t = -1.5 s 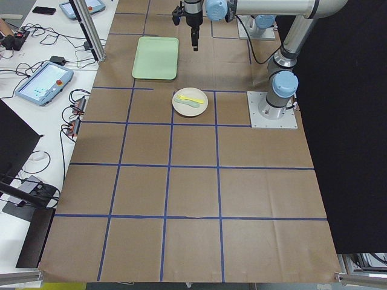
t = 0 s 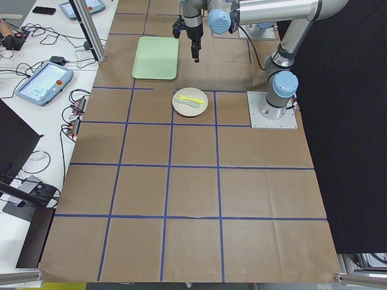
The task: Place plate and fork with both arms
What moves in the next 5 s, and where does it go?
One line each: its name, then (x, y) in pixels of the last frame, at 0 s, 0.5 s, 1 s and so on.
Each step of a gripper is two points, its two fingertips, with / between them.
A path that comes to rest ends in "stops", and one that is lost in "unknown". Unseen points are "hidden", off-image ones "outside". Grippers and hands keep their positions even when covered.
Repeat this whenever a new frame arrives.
round white plate: (190, 102) (190, 102) (190, 102) (190, 102) (190, 102) (190, 102) (190, 102) (190, 102) (190, 102) (185, 95) (179, 83)
yellow plastic fork: (190, 99) (190, 99) (190, 99) (190, 99) (190, 99) (190, 99) (190, 99) (190, 99) (190, 99) (185, 93) (180, 80)
pale green spoon: (187, 103) (187, 103) (187, 103) (187, 103) (187, 103) (187, 103) (187, 103) (187, 103) (187, 102) (182, 96) (177, 83)
robot's left gripper: (197, 63)/(199, 51) (195, 79)/(197, 66) (194, 101)/(196, 88) (195, 116)/(195, 102) (190, 121)/(190, 107) (188, 122)/(188, 109) (189, 120)/(188, 112) (189, 119)/(189, 114) (188, 117)/(188, 115) (186, 110)/(186, 109) (181, 97)/(181, 96)

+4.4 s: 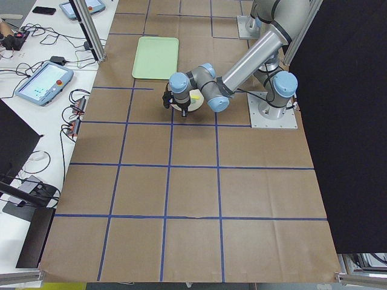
round white plate: (186, 98) (180, 86) (174, 74) (168, 67) (161, 61) (158, 57) stops
yellow plastic fork: (187, 95) (181, 83) (176, 72) hidden hidden hidden hidden hidden (157, 55) stops
pale green spoon: (184, 99) (178, 86) (173, 75) hidden hidden hidden hidden hidden (154, 57) stops
robot's left gripper: (186, 112)/(186, 111) (183, 101)/(183, 100) (174, 85)/(174, 85) (166, 76)/(166, 75) (160, 70)/(160, 70) (154, 69)/(154, 68) (152, 67)/(152, 67) (153, 68)/(153, 65) (157, 66)/(159, 54) (174, 61)/(178, 49) (200, 55)/(202, 43)

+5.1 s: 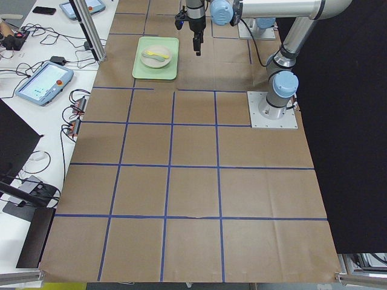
robot's left gripper: (201, 54)/(204, 42) (206, 43)/(209, 31) (204, 44)/(209, 32) (200, 44)/(203, 32) (202, 45)/(204, 33) (203, 46)/(205, 34) (204, 48)/(205, 36) (198, 47)/(199, 35) stops
robot's right gripper: outside outside (168, 10)/(170, 1) (162, 26)/(163, 17) (156, 39)/(158, 30) (154, 45)/(156, 37) (153, 50)/(155, 44) (154, 54)/(156, 48) (155, 56)/(156, 51) stops

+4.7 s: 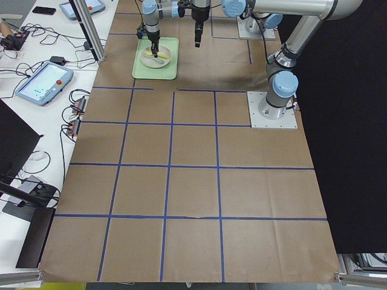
yellow plastic fork: (157, 55) (157, 55) (156, 54) (155, 53) (158, 44) (160, 35) (161, 33) (160, 36) (160, 40) stops
robot's right gripper: (156, 57)/(157, 52) (156, 57)/(157, 52) (156, 56)/(157, 54) (155, 54)/(155, 53) (153, 45)/(154, 43) (157, 34)/(157, 32) (160, 35)/(160, 34) (159, 43)/(159, 41) (158, 43)/(159, 40) (158, 35)/(160, 27) (170, 12)/(171, 3)

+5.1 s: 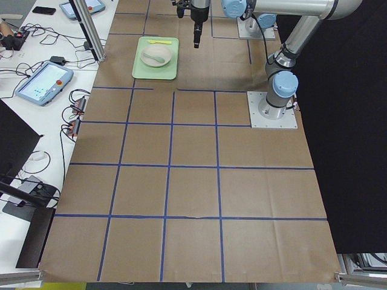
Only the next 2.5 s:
robot's right gripper: (172, 8)/outside outside outside stops

